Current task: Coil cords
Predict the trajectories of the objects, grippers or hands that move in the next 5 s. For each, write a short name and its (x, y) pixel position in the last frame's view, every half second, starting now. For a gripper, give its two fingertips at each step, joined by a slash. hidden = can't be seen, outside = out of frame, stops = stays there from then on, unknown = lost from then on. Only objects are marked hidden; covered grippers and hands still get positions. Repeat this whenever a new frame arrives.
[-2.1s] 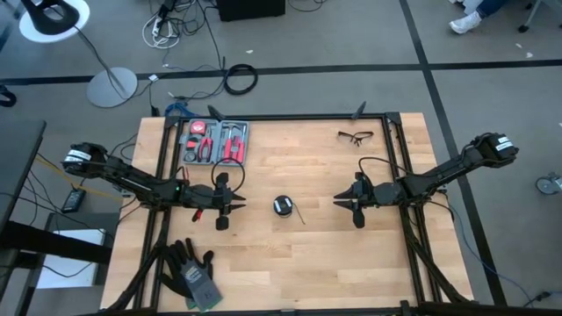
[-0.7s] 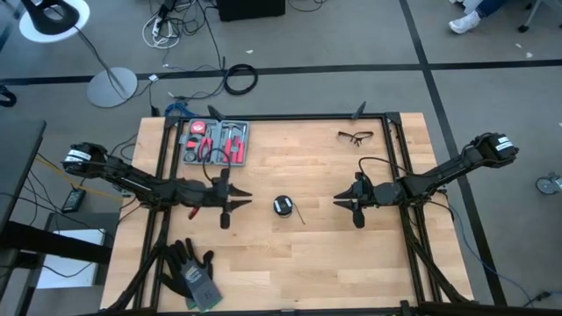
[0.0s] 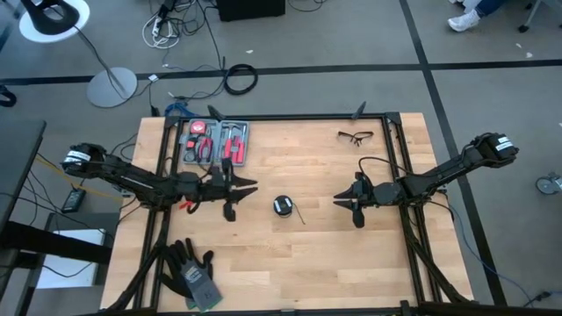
robot's left gripper: (256, 182)/(257, 188) (269, 169)/(270, 175) (262, 178)/(263, 183) (263, 181)/(264, 186) (267, 187)/(268, 192) (272, 193)/(273, 200) (274, 189)/(276, 202) (271, 183)/(276, 193) (279, 186)/(284, 197) (283, 181)/(288, 193) (288, 181)/(293, 192)

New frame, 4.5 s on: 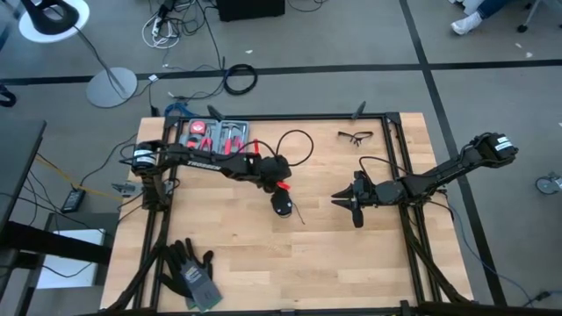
robot's left gripper: (283, 181)/(288, 193) (288, 181)/(293, 192) (288, 179)/(294, 195) (273, 173)/(282, 191) (274, 177)/(283, 196) (276, 183)/(284, 202) (277, 182)/(285, 201) (277, 182)/(284, 201) (276, 182)/(284, 202) stops
robot's right gripper: (332, 201)/(332, 196) (331, 201)/(332, 196) (331, 201)/(332, 196) (331, 201)/(332, 196) (332, 201)/(332, 196) (332, 201)/(332, 196) (331, 201)/(332, 196) (331, 201)/(331, 196) (331, 200)/(331, 196) (323, 197)/(324, 192) (303, 209)/(304, 207)

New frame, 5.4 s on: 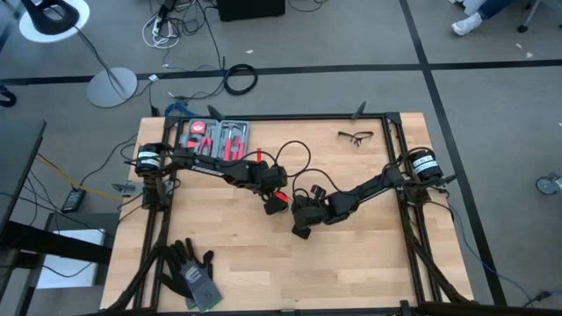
black wire spool: (279, 203) (283, 204) (339, 243) (331, 237) (324, 232) (311, 232) (312, 232) (310, 226) stops
thin black wire: (295, 206) (303, 209) (345, 222) (334, 213) (322, 204) (314, 200) (314, 200) (313, 196) stops
robot's left gripper: (272, 181)/(279, 200) (271, 179)/(279, 197) (264, 176)/(272, 195) (268, 178)/(277, 196) (268, 178)/(276, 196) (268, 178)/(277, 196) (268, 181)/(276, 199) (268, 184)/(276, 203) (268, 184)/(276, 202) (283, 181)/(290, 200) (293, 187)/(302, 203)
robot's right gripper: (297, 211)/(299, 207) (328, 222)/(328, 221) (366, 225)/(366, 225) (332, 206)/(332, 206) (326, 183)/(327, 181) (330, 204)/(332, 201) (316, 229)/(317, 224) (311, 226)/(311, 225) (310, 215)/(310, 214) (322, 227)/(322, 227) (333, 230)/(333, 230)

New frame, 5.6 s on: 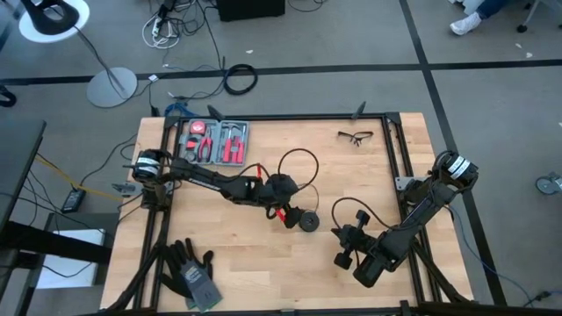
black wire spool: (309, 222) (309, 222) (308, 221) (290, 213) (283, 210) (278, 207) (277, 206) (276, 206) (273, 205) stops
thin black wire: (313, 194) (313, 194) (313, 193) (310, 195) (308, 199) (305, 203) (305, 203) (305, 203) (306, 205) (316, 207) (322, 210)
robot's left gripper: (295, 191)/(305, 209) (300, 201)/(309, 220) (296, 197)/(305, 216) (283, 186)/(292, 207) (272, 183)/(282, 203) (268, 183)/(277, 202) (267, 187)/(276, 205) (266, 185)/(276, 203) (264, 184)/(274, 202) (260, 182)/(271, 199) (260, 181)/(271, 199)
robot's right gripper: (332, 230)/(333, 230) (330, 226)/(330, 226) (330, 227)/(330, 226) (315, 226)/(315, 226) (298, 223)/(298, 223) (298, 222)/(298, 221) (297, 222)/(296, 220) (285, 227)/(285, 218) (287, 223)/(287, 221) (334, 224)/(334, 224) (332, 219)/(332, 217)

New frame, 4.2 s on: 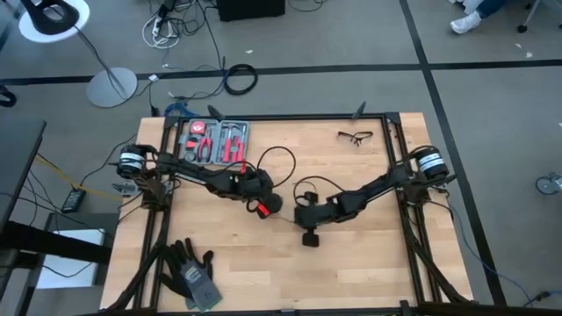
thin black wire: (306, 206) (321, 208) (323, 212) (325, 215) (328, 220) (327, 221) (327, 222) (327, 222) (331, 212) stops
robot's right gripper: (295, 223)/(295, 223) (357, 220)/(357, 219) (309, 219)/(310, 215) (282, 220)/(283, 213) (309, 222)/(309, 222) (334, 217)/(334, 217) (285, 219)/(286, 214) (288, 222)/(288, 219) (345, 219)/(345, 219) (305, 219)/(305, 213) (284, 227)/(284, 219)

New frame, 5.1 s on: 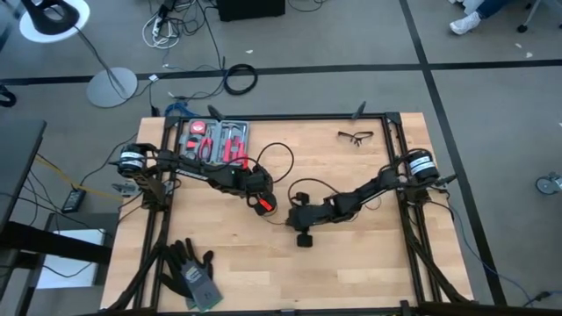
thin black wire: (331, 212) (345, 219) (342, 219) (339, 220) (339, 220) (339, 220) (339, 220) (339, 220) (344, 219) (344, 215) (343, 214)
robot's right gripper: (286, 225)/(286, 221) (348, 226)/(348, 225) (325, 219)/(326, 215) (278, 220)/(278, 211) (281, 219)/(281, 218) (357, 224)/(357, 224) (300, 211)/(300, 208) (277, 221)/(277, 213) (294, 224)/(294, 223) (371, 217)/(371, 217) (307, 210)/(307, 206)

